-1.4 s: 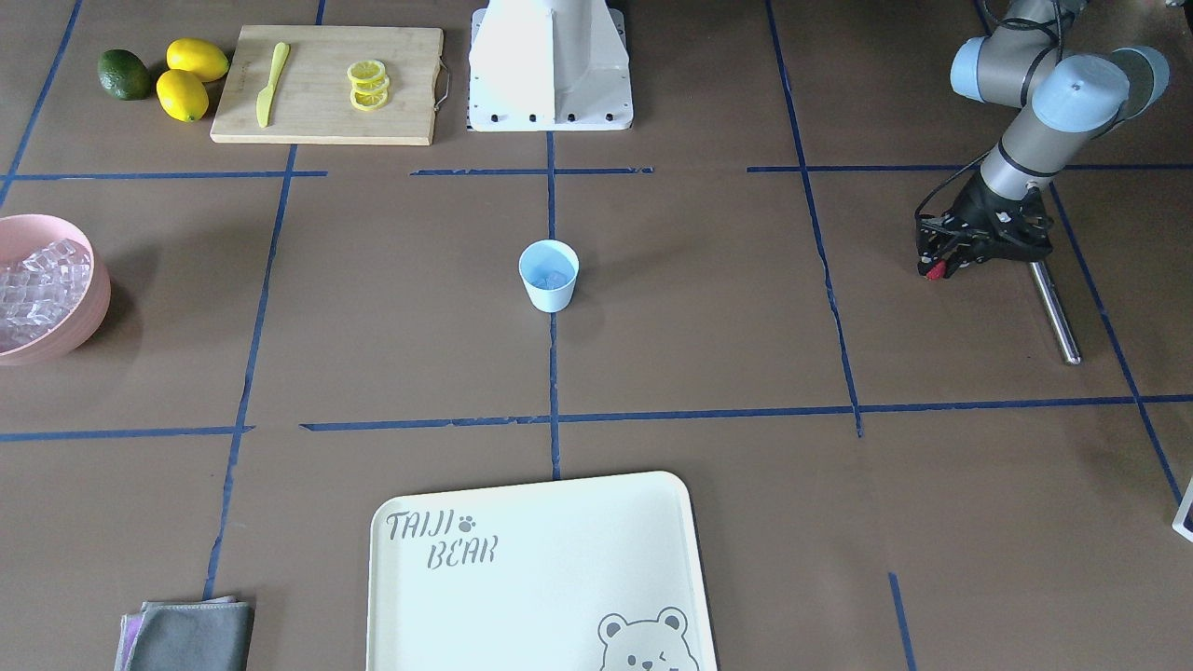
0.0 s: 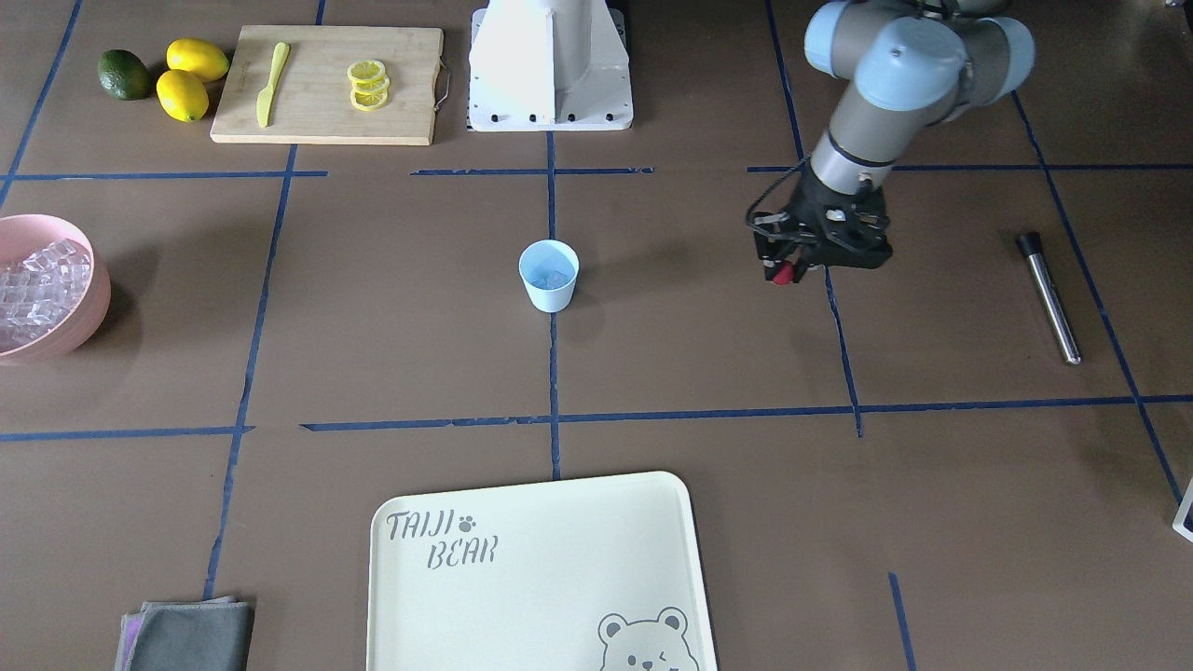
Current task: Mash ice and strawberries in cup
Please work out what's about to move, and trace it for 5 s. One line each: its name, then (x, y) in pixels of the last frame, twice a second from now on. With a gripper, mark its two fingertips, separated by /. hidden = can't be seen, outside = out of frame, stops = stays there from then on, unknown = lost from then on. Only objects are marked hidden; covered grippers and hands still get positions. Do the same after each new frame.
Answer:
red strawberry: (783, 274) (704, 263) (625, 252) (546, 241) (550, 278) stops
robot's left gripper: (789, 280)/(766, 278) (636, 232)/(612, 232) (554, 232)/(529, 233) (554, 239)/(528, 240) (578, 235)/(508, 237) (685, 241)/(612, 239) (945, 245)/(864, 229) (1167, 224)/(1083, 207) outside/(1125, 233) (1160, 303)/(1096, 298) (1093, 320)/(1036, 316)

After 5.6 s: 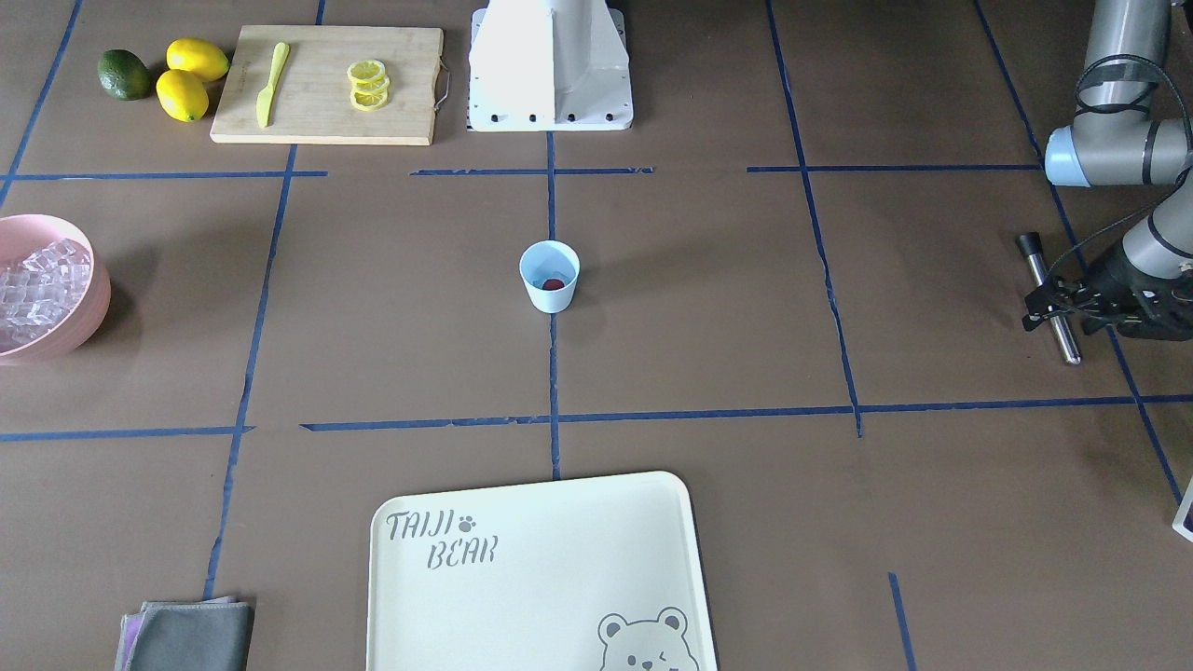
steel muddler with black tip: (1049, 296) (1043, 296) (1036, 306) (986, 312) (892, 312) (798, 313) (689, 263) (579, 212) (548, 211) (543, 226) (541, 235)
robot's left gripper: (1081, 331)/(1026, 327) (1069, 334)/(1029, 331) (1051, 338)/(1033, 337) (1025, 371)/(1004, 364) (966, 384)/(945, 371) (794, 346)/(776, 326) (627, 297)/(612, 276) (545, 215)/(534, 192) (533, 230)/(524, 207) (524, 225)/(516, 204) (524, 238)/(515, 217)

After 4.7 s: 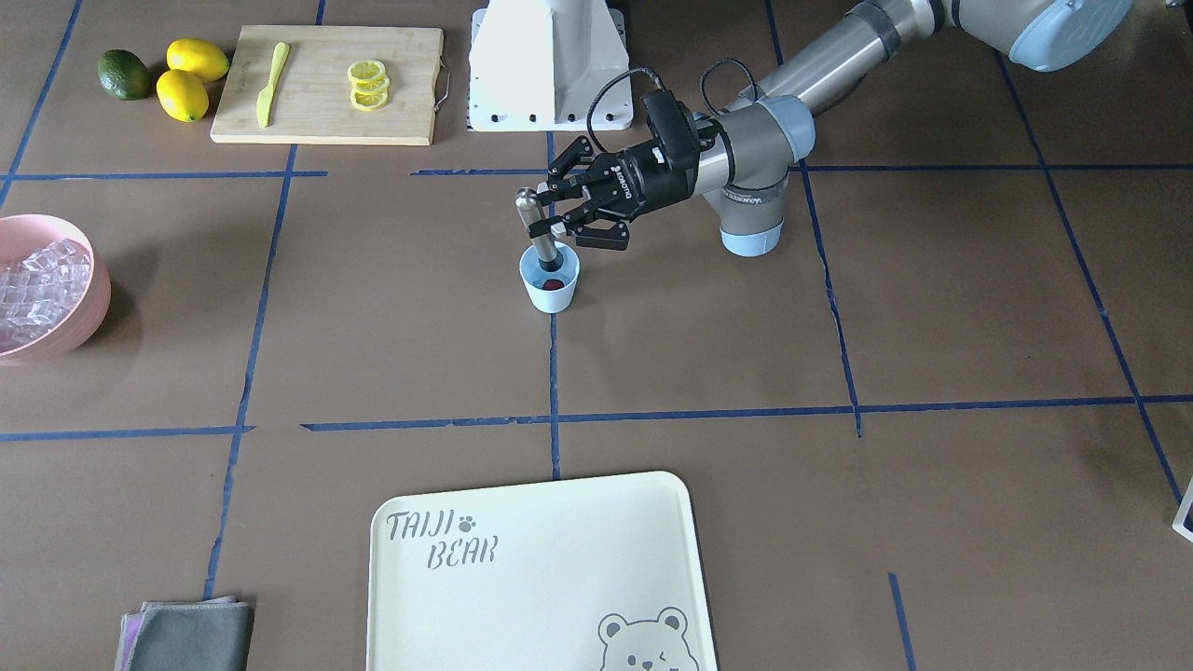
steel muddler with black tip: (541, 233) (541, 237) (536, 233) (524, 210) (554, 207) (654, 237) (755, 266) (852, 274) (949, 279) (1039, 283) (1045, 286)
robot's left gripper: (523, 233)/(515, 212) (525, 240)/(516, 219) (527, 243)/(517, 221) (509, 225)/(497, 202) (501, 199)/(485, 178) (583, 237)/(566, 222) (720, 291)/(701, 278) (909, 314)/(884, 309) (1029, 297)/(1005, 297) (1054, 324)/(1033, 324) (1069, 319)/(1050, 320)

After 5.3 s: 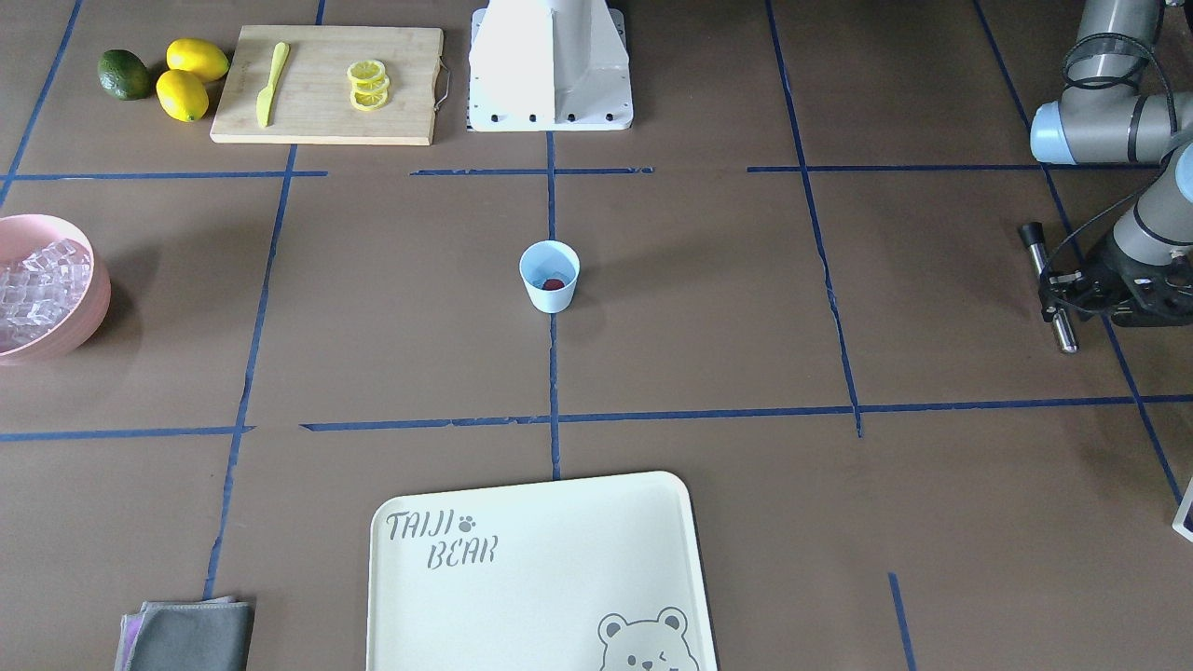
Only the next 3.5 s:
robot's left gripper: (1074, 317)/(1048, 318) (1096, 313)/(1034, 313) outside/(1141, 290) outside outside outside stops

